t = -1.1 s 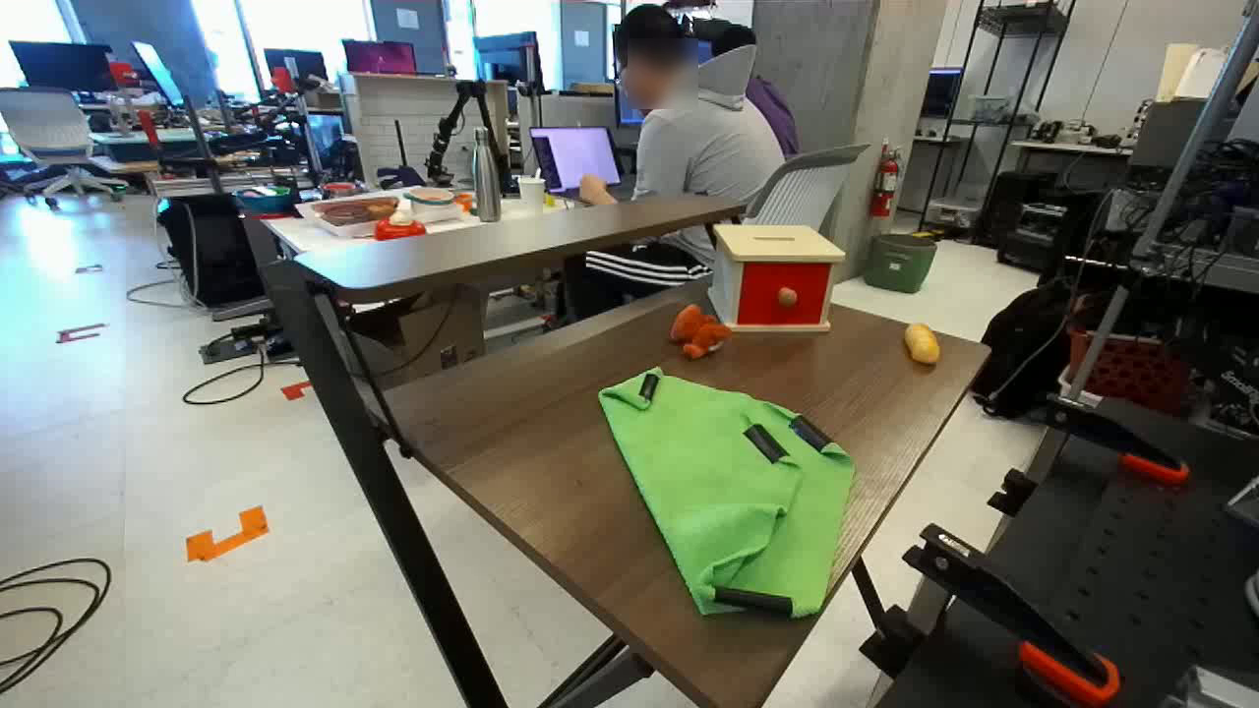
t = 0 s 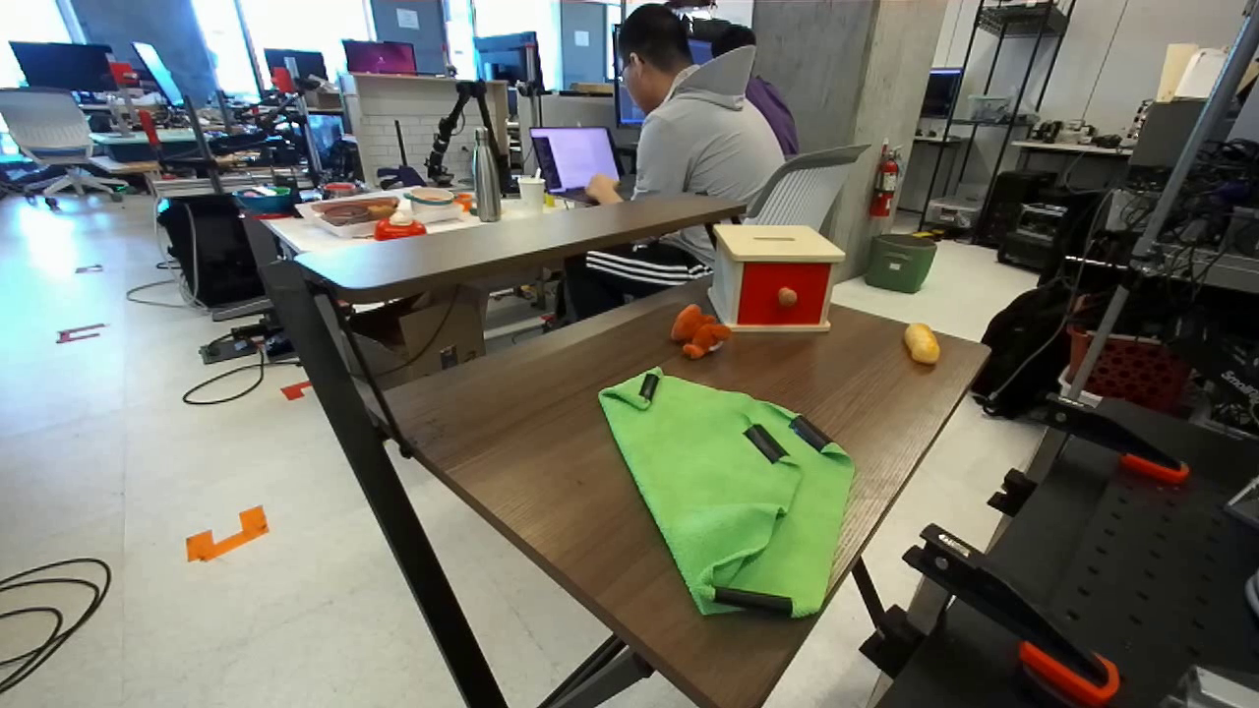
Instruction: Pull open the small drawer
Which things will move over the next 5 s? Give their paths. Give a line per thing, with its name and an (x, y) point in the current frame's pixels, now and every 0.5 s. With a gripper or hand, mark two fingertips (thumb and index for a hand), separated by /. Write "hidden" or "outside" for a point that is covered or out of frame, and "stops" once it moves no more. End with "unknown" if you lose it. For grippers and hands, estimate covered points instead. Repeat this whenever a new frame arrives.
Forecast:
white paper cup: (531, 193) (531, 193) (531, 193) (531, 193) (531, 193) (531, 193) (531, 193) (549, 179) (578, 157) (608, 134) (659, 120)
person's hand: (600, 181)/(588, 181) (606, 181)/(594, 181) (606, 181)/(594, 181) (606, 181)/(594, 181) (594, 182)/(581, 182) (571, 184)/(556, 184) (548, 186)/(531, 186) (556, 174)/(538, 174) (585, 153)/(566, 152) (614, 132)/(594, 130) (663, 122)/(645, 112)
gripper: outside (915, 98)/(837, 92) (873, 184)/(797, 180) (851, 263)/(777, 255) (846, 285)/(777, 276) (842, 293)/(776, 285) (834, 298)/(768, 292) (826, 299)/(774, 295) (798, 298)/(780, 297) stops

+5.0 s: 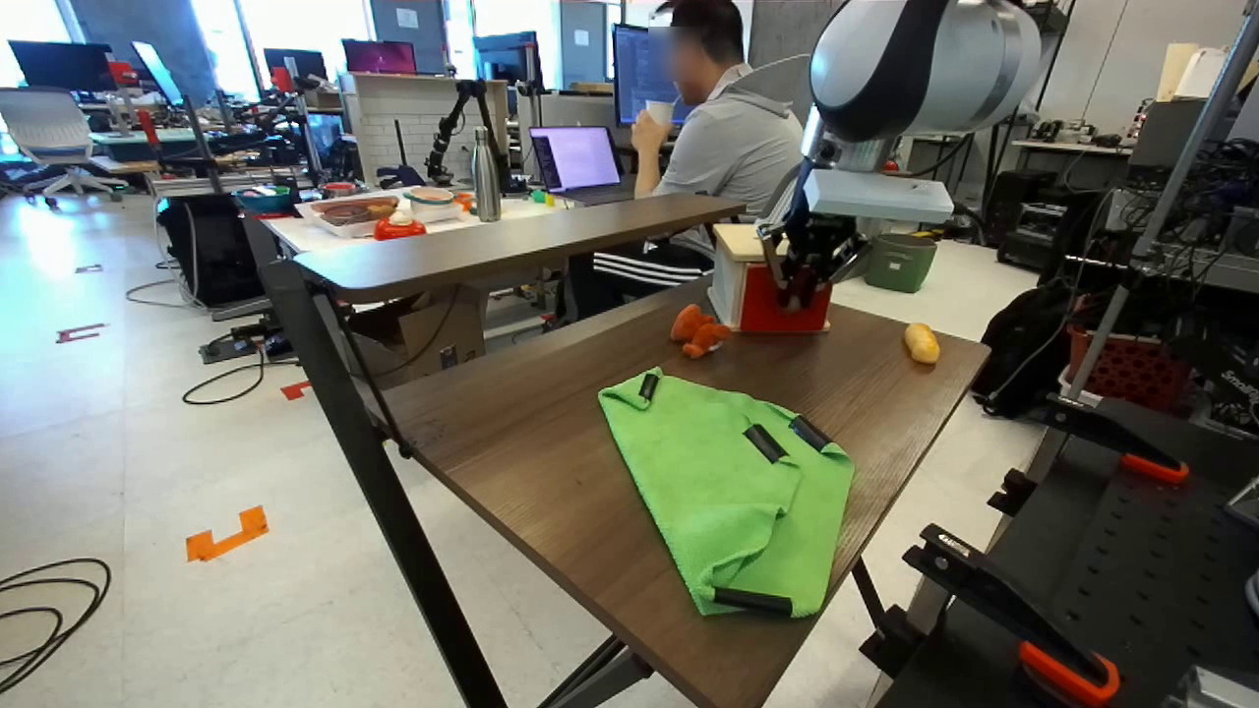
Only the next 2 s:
white paper cup: (659, 120) (666, 101) (659, 90) (657, 82) (656, 74)
person's hand: (663, 122)/(645, 112) (670, 109)/(657, 95) (663, 98)/(651, 83) (662, 89)/(651, 72) (661, 80)/(651, 61)
gripper: (802, 305)/(784, 304) (815, 321)/(797, 321) (827, 337)/(790, 339) (844, 335)/(777, 340) (870, 305)/(805, 313)

